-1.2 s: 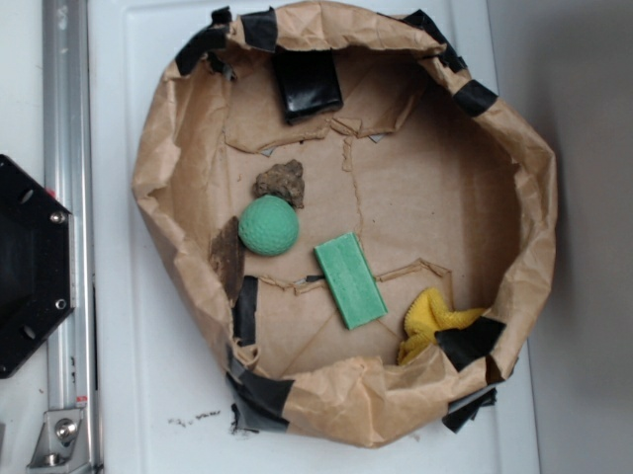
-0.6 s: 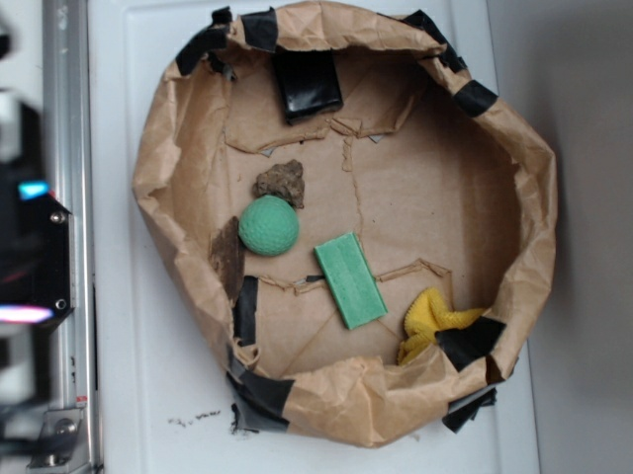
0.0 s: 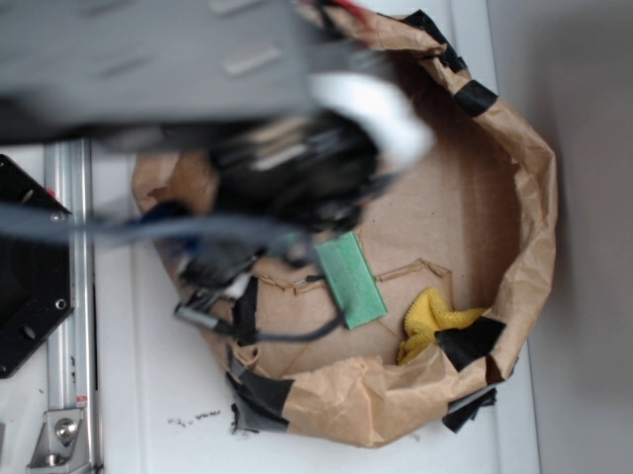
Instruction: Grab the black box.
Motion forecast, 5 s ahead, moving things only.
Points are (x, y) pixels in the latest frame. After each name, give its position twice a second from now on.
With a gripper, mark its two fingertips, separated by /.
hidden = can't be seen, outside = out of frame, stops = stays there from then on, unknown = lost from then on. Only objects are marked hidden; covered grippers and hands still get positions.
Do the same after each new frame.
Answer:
robot gripper: (252, 143)/(331, 193) (285, 107)/(366, 150) (282, 107)/(363, 142) (282, 134)/(361, 160) (276, 107)/(354, 117) (273, 89)/(351, 91) (277, 86)/(355, 91) (282, 84)/(358, 94) (289, 85)/(361, 99) (300, 77)/(358, 92) (305, 81)/(357, 99)

